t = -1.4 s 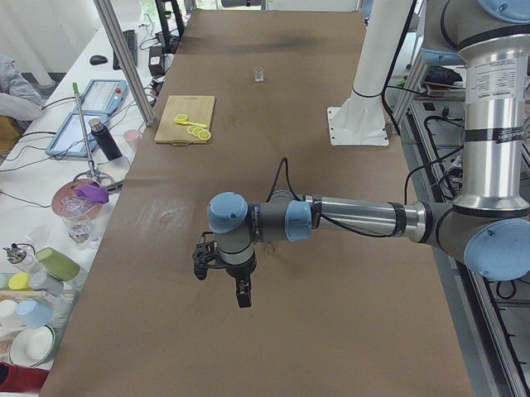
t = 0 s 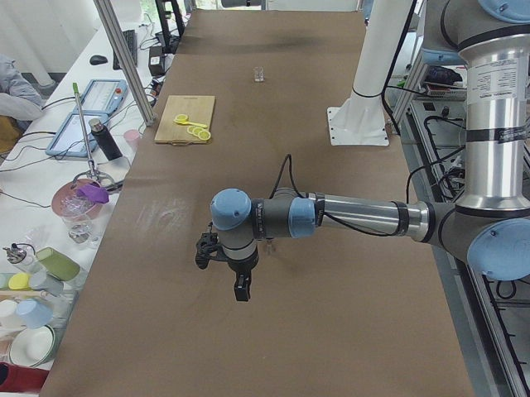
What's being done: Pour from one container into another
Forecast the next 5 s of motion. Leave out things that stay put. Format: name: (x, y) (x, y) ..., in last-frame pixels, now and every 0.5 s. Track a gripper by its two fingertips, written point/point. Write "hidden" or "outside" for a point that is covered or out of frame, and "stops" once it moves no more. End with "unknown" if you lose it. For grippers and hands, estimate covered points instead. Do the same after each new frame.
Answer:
robot's left gripper: (247, 297)/(251, 267) (247, 297)/(251, 267) (247, 297)/(251, 267) (247, 297)/(252, 267) (247, 298)/(252, 268) (249, 301)/(253, 271) (250, 303)/(253, 272) (248, 301)/(252, 271) (234, 302)/(241, 273) (230, 306)/(239, 277) (241, 306)/(247, 275)
robot's right gripper: (250, 10)/(245, 3) (250, 10)/(245, 3) (250, 10)/(245, 3) (250, 10)/(245, 3) (250, 10)/(245, 3) (250, 10)/(245, 3) (250, 10)/(245, 3) (249, 10)/(243, 3) (248, 13)/(240, 7) (248, 15)/(238, 10) (250, 20)/(239, 16)

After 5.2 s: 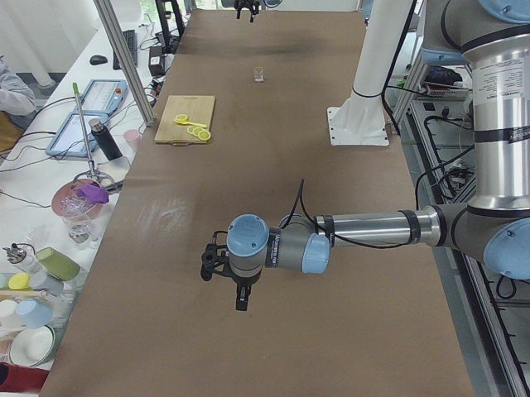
robot's left gripper: (243, 303)/(248, 272) (243, 303)/(248, 272) (243, 303)/(248, 272) (243, 302)/(247, 271) (250, 303)/(256, 272) (244, 316)/(257, 287) (235, 314)/(252, 289) (209, 296)/(230, 274) (195, 282)/(217, 263) (199, 276)/(220, 260) (209, 252)/(225, 234)
robot's right gripper: (252, 25)/(240, 22) (258, 36)/(244, 33) (263, 44)/(249, 42) (268, 55)/(253, 54) (270, 63)/(255, 62) (272, 67)/(257, 65) (266, 69)/(251, 68) (265, 71)/(250, 70) (266, 74)/(251, 73) stops

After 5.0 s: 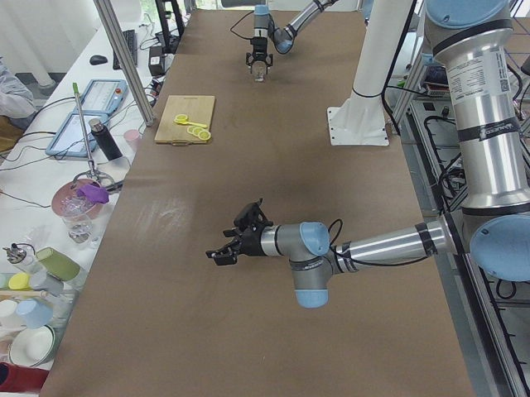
small clear glass cup: (259, 74) (259, 74) (259, 74) (259, 74) (255, 69) (251, 63) (246, 57) (241, 50) (237, 45) stops
robot's left gripper: (208, 253)/(224, 235) (226, 240)/(239, 219) (242, 242)/(251, 219) (254, 231)/(260, 207) (261, 231)/(267, 208) (267, 233)/(272, 211) (268, 237)/(271, 214) (271, 237)/(273, 215) (272, 243)/(274, 221) (273, 248)/(274, 225) (275, 249)/(276, 227)
robot's right gripper: (267, 77)/(253, 76) (266, 79)/(254, 78) (265, 78)/(254, 77) (264, 78)/(254, 77) (261, 76)/(253, 75) (256, 67)/(248, 67) (251, 60)/(243, 59) (246, 53)/(238, 51) (242, 47)/(233, 46) stops

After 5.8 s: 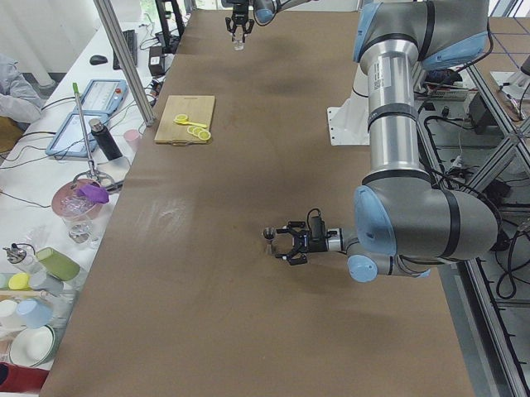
steel jigger: (269, 241) (269, 241) (269, 241) (269, 241) (269, 241) (269, 241) (269, 241) (269, 241) (267, 235) (264, 212) (255, 184)
robot's left gripper: (275, 255)/(276, 233) (275, 256)/(275, 235) (271, 252)/(271, 238) (270, 251)/(270, 239) (270, 252)/(270, 238) (269, 252)/(268, 239) (268, 250)/(268, 239) (266, 248)/(266, 241) (265, 243)/(264, 238) (261, 220)/(261, 216) (256, 189)/(256, 185)

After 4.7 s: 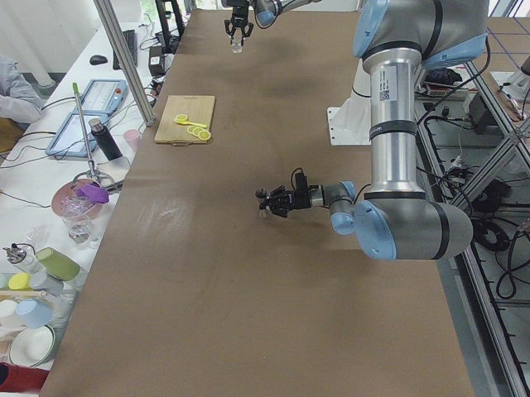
small clear glass cup: (237, 45) (239, 44) (242, 43) (246, 47) (249, 51) (249, 51) (247, 50) (243, 48) (237, 46) (229, 47) (220, 52)
steel jigger: (263, 203) (249, 172) (234, 144) (223, 128) (220, 119) (221, 106) (222, 93) (222, 85) (222, 85) (222, 89) (222, 91)
robot's left gripper: (259, 208)/(259, 204) (250, 178)/(251, 174) (231, 148)/(231, 145) (218, 130)/(219, 128) (217, 122)/(218, 120) (218, 106)/(219, 105) (220, 97)/(222, 96) (220, 87)/(222, 86) (220, 88)/(221, 87) (220, 92)/(221, 91) (220, 94)/(221, 93)
robot's right gripper: (242, 49)/(233, 48) (244, 46)/(235, 44) (248, 45)/(239, 44) (252, 49)/(242, 48) (255, 55)/(245, 54) (254, 56)/(244, 55) (253, 53)/(244, 53) (249, 52)/(240, 51) (242, 48)/(232, 47) (234, 50)/(224, 49) (227, 56)/(216, 55)

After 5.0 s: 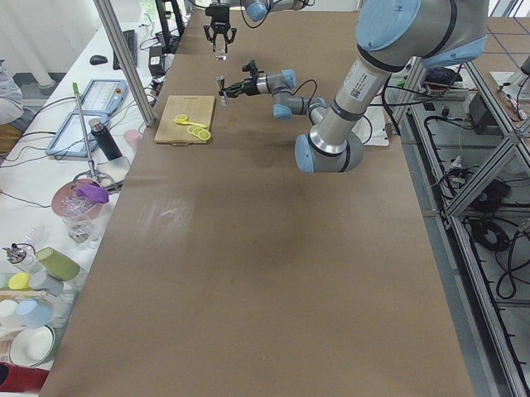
small clear glass cup: (220, 52) (219, 56) (218, 59) (217, 63) (220, 66) (220, 68) (219, 69) stops
robot's right gripper: (227, 56)/(217, 55) (225, 63)/(215, 62) (224, 65)/(214, 65) (223, 66)/(213, 65) (227, 69)/(217, 69) (228, 71)/(218, 72) stops

